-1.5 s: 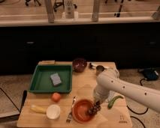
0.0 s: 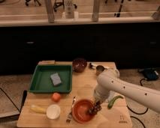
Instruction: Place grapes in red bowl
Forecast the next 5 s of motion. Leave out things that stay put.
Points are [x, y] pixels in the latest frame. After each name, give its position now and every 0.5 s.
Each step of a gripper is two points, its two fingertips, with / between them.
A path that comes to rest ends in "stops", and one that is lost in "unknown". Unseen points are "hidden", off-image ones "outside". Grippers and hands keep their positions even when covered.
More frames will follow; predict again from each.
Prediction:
bunch of purple grapes: [95, 109] [95, 109] [95, 109] [93, 112] [91, 113] [90, 112] stops
robot's right gripper: [98, 105]/[96, 105] [98, 105]/[96, 105] [98, 105]/[96, 105] [99, 107]/[88, 108] [100, 108]/[82, 111] [99, 106]/[80, 108] [97, 102]/[79, 103] [96, 101]/[78, 101] stops

